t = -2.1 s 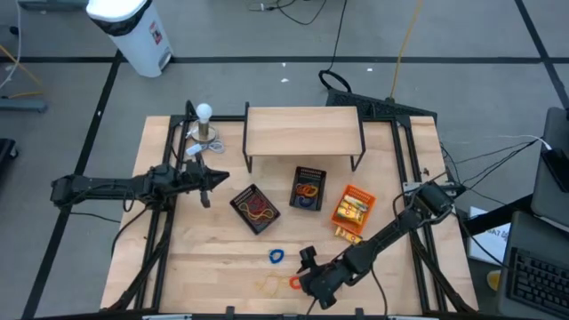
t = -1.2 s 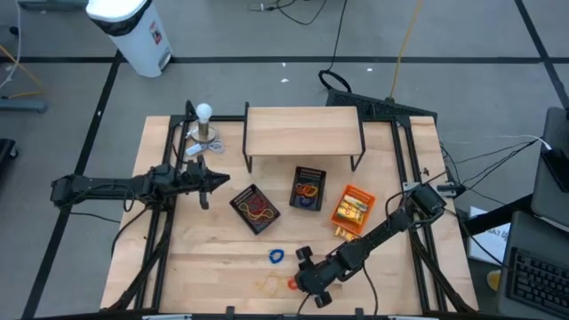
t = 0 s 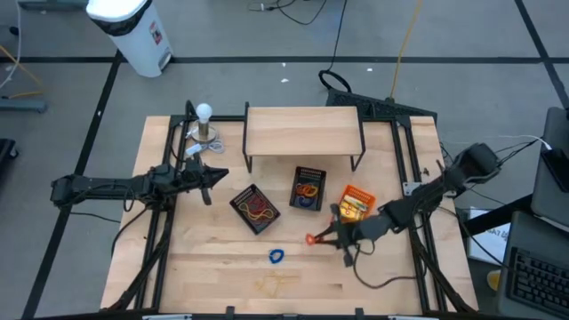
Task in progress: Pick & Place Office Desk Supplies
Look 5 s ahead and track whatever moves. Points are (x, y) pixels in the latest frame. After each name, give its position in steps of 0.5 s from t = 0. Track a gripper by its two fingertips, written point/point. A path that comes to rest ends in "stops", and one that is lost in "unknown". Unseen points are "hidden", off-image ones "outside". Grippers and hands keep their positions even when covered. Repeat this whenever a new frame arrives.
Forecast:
orange hair tie: (310, 239) (319, 220) (328, 204) (337, 194) (347, 185) (351, 180) (348, 180) (341, 175) (329, 169) (314, 179) (307, 184)
robot's right gripper: (313, 241)/(313, 239) (317, 226)/(317, 223) (332, 199)/(332, 196) (346, 182)/(346, 180) (354, 182)/(354, 180) (351, 186)/(351, 184) (351, 183)/(351, 181) (347, 174)/(347, 172) (333, 172)/(333, 170) (315, 182)/(316, 181) (310, 188)/(310, 186)

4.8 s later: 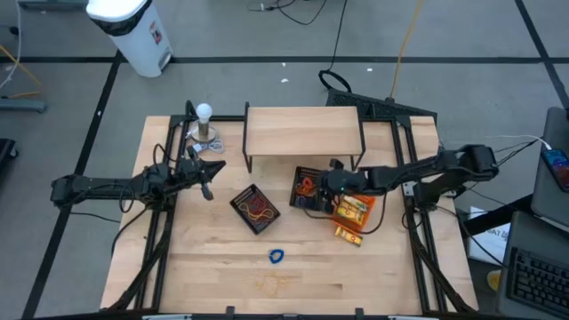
robot's right gripper: (310, 186)/(311, 184) (309, 188)/(309, 186) (307, 191)/(309, 184) (304, 192)/(308, 179) (325, 172)/(325, 163) (363, 159)/(363, 158) (368, 166)/(368, 166) (362, 172)/(362, 172) (359, 175)/(359, 175) stops

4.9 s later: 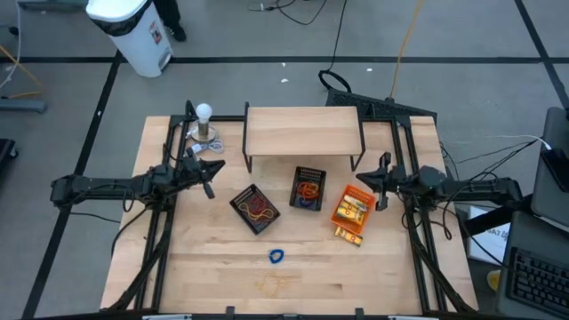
robot's right gripper: (356, 177)/(356, 177) (356, 176)/(356, 176) (350, 180)/(350, 180) (345, 187)/(345, 187) (344, 204)/(344, 204) (346, 229)/(347, 221) (349, 245)/(352, 234) (358, 253)/(363, 243) (357, 246)/(363, 235) (349, 246)/(354, 234) (351, 245)/(355, 238)

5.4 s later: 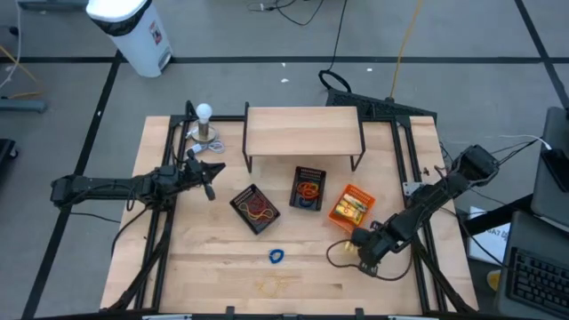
yellow battery pack: (356, 247) (354, 231) (352, 215) (353, 202) (359, 193) (366, 185) (369, 180) (368, 180) (366, 181) (365, 181) (362, 178)
robot's right gripper: (361, 260)/(362, 257) (337, 255)/(336, 251) (341, 231)/(338, 226) (353, 203)/(351, 198) (360, 187)/(359, 183) (364, 189)/(363, 185) (360, 189)/(360, 185) (360, 190)/(359, 185) (360, 190)/(359, 186) (359, 191)/(358, 187) (362, 184)/(361, 180)

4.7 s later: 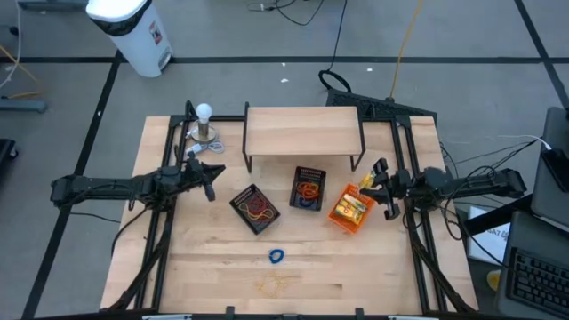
yellow battery pack: (365, 181) (360, 175) (353, 183) (350, 197) (348, 206) stops
robot's right gripper: (359, 191)/(358, 187) (358, 179)/(358, 175) (356, 190)/(357, 186) (356, 205)/(357, 202) (355, 209)/(357, 207) (356, 218)/(359, 210) (351, 204)/(353, 194) (356, 186)/(355, 183) (360, 188)/(360, 188) (358, 190)/(358, 190) (361, 195)/(361, 195)

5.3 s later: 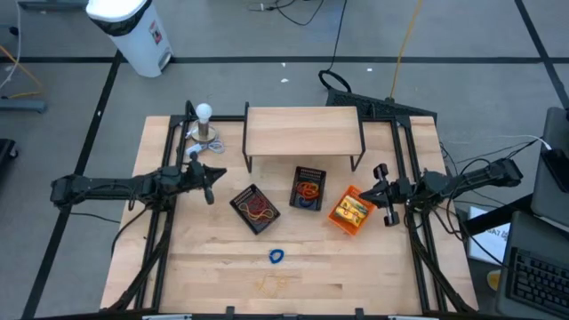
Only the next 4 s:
yellow rubber band: (272, 285) (272, 285) (272, 285) (272, 285) (272, 285) (272, 285) (272, 285) (271, 287) (262, 270)
robot's left gripper: (226, 170)/(227, 171) (227, 170)/(227, 170) (244, 186)/(244, 186) (260, 242)/(260, 242) (268, 272)/(268, 280) (259, 275)/(256, 291) (261, 277)/(257, 292) (261, 282)/(260, 286) (263, 270)/(263, 270)
robot's right gripper: (361, 195)/(361, 194) (358, 195)/(358, 195) (358, 193)/(358, 193) (357, 183)/(357, 183) (357, 183)/(357, 183) stops

